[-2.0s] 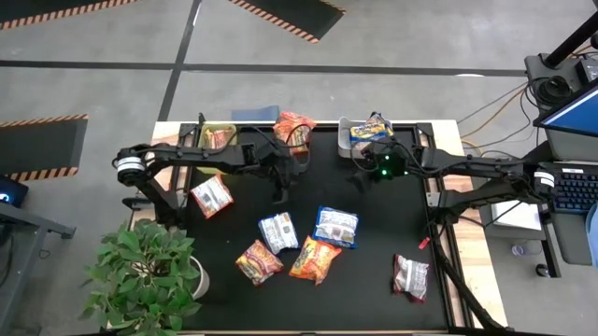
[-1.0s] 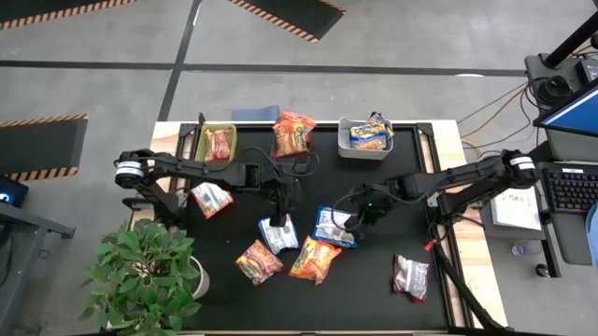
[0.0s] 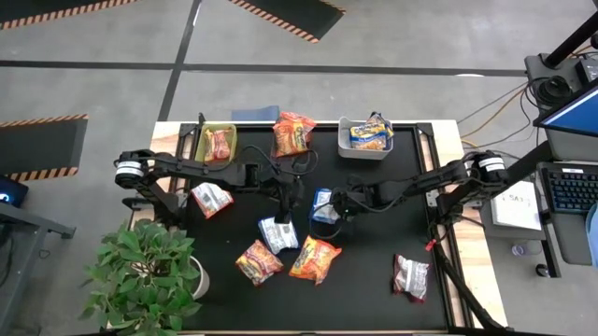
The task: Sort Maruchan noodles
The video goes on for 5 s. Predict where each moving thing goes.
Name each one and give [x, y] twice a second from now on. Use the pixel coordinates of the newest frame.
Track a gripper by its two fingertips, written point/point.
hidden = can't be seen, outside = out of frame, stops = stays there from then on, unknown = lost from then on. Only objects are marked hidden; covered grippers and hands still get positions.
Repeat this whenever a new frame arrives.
blue ramen packet: [332, 207] [333, 207] [333, 207] [332, 207] [329, 206] [329, 204] [329, 202] [333, 194] [330, 195] [323, 189] [353, 143]
left gripper: [278, 222]/[287, 222] [286, 224]/[296, 217] [294, 226]/[306, 210] [298, 227]/[311, 204] [299, 227]/[312, 203] [297, 226]/[310, 205] [293, 225]/[306, 206] [283, 222]/[292, 216] [280, 218]/[289, 217] [279, 217]/[287, 216] [283, 209]/[290, 207]
right gripper: [331, 217]/[329, 202] [356, 214]/[352, 198] [369, 214]/[365, 195] [354, 215]/[354, 194] [337, 214]/[338, 196] [335, 210]/[335, 198] [336, 204]/[336, 200] [338, 199]/[338, 194] [332, 202]/[331, 196] [324, 196]/[323, 190] [351, 152]/[350, 147]

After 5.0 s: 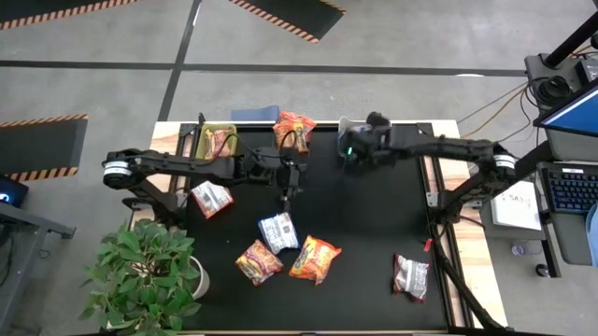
blue ramen packet: [353, 143] [359, 129] [355, 131] [352, 132] [349, 133] stops
left gripper: [283, 209]/[290, 207] [289, 198]/[296, 198] [291, 195]/[299, 195] [291, 194]/[299, 194] [291, 194]/[299, 194] [287, 205]/[295, 204] [280, 217]/[289, 216] [267, 225]/[276, 224] [253, 233]/[260, 226] [236, 220]/[239, 204] [221, 212]/[222, 193]
right gripper: [351, 152]/[350, 147] [358, 133]/[361, 130] [353, 133]/[356, 130] [349, 134]/[352, 130] [345, 134]/[349, 130] [344, 137]/[351, 131] [344, 149]/[353, 140] [352, 190]/[349, 173] [357, 210]/[353, 194] stops

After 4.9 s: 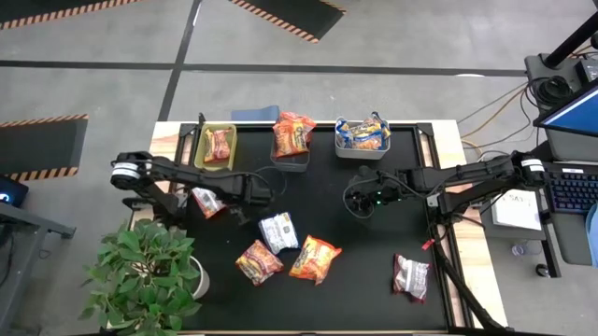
red ramen packet: [212, 196] [211, 198] [221, 200] [257, 200] [291, 200] [293, 203] [294, 206] [299, 186] [299, 168] [297, 155] [293, 147]
left gripper: [223, 213]/[224, 192] [217, 209]/[217, 196] [225, 207]/[225, 201] [256, 208]/[258, 203] [284, 209]/[287, 203] [281, 212]/[286, 206] [279, 216]/[286, 208] [268, 205]/[278, 198] [266, 192]/[276, 188] [269, 182]/[279, 179] [271, 175]/[280, 174]
right gripper: [357, 209]/[353, 193] [357, 209]/[353, 193] [357, 209]/[353, 193] [356, 209]/[352, 193] [346, 209]/[343, 195] [324, 210]/[322, 200] [302, 211]/[300, 204] [307, 189]/[306, 183] [309, 170]/[308, 165] [304, 159]/[303, 153] [300, 153]/[299, 147]

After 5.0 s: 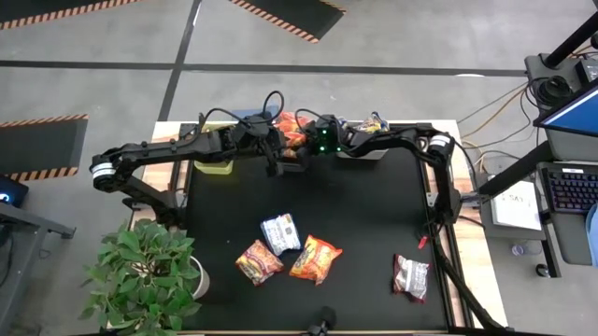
blue ramen packet: [281, 234] [281, 234] [281, 234] [281, 234] [281, 234] [281, 234] [281, 230] [281, 226] [282, 224] [284, 223] [287, 223]
left gripper: [271, 175]/[280, 174] [271, 175]/[280, 174] [271, 176]/[280, 174] [266, 195]/[277, 193] [264, 216]/[275, 214] [263, 239]/[275, 225] [271, 235]/[279, 219] [276, 228]/[280, 218] stops
right gripper: [300, 153]/[299, 147] [300, 156]/[298, 147] [301, 155]/[297, 142] [310, 154]/[305, 139] [344, 179]/[334, 162] [347, 220]/[333, 201] [330, 243]/[319, 221] [308, 250]/[302, 226] [295, 245]/[292, 225] [290, 239]/[289, 227] [289, 232]/[289, 227]

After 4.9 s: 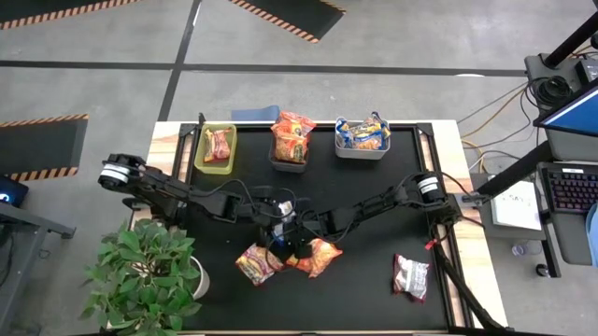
blue ramen packet: [285, 222] [295, 224] [318, 211] [320, 203] [319, 203] [318, 205] [316, 201] [313, 196] [313, 195] [313, 196] [316, 189]
left gripper: [278, 223]/[280, 217] [277, 240]/[284, 213] [278, 241]/[285, 210] [304, 230]/[302, 203] [314, 217]/[309, 198] [310, 209]/[308, 203] [308, 202]/[307, 197] [306, 195]/[305, 190] [306, 193]/[305, 189] [304, 197]/[302, 185] [299, 194]/[295, 176]
right gripper: [286, 234]/[286, 229] [303, 225]/[301, 220] [325, 212]/[322, 207] [330, 202]/[327, 197] [328, 200]/[325, 195] [329, 202]/[322, 194] [331, 201]/[325, 189] [333, 200]/[327, 184] [324, 202]/[322, 186] [318, 201]/[318, 192] [320, 193]/[320, 188]

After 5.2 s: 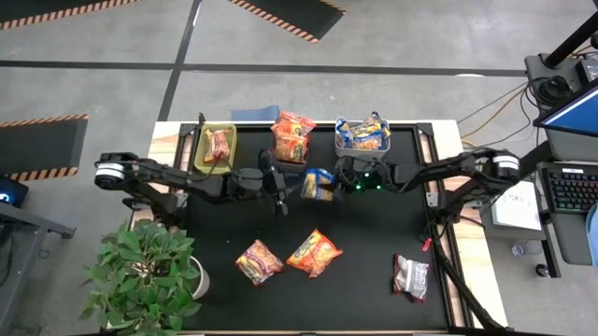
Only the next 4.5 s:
blue ramen packet: [319, 185] [353, 128] [364, 114] [356, 120] [355, 125] [357, 126] [357, 123] [356, 128] [356, 132] [355, 133]
left gripper: [296, 189]/[291, 172] [289, 178]/[281, 162] [289, 176]/[281, 161] stops
right gripper: [322, 189]/[322, 184] [355, 137]/[358, 134] [361, 125]/[366, 124] [353, 128]/[358, 126] [352, 131]/[357, 129] [349, 131]/[363, 128] [349, 128]/[363, 125] [352, 131]/[361, 129] [353, 134]/[358, 132] [350, 135]/[356, 133]

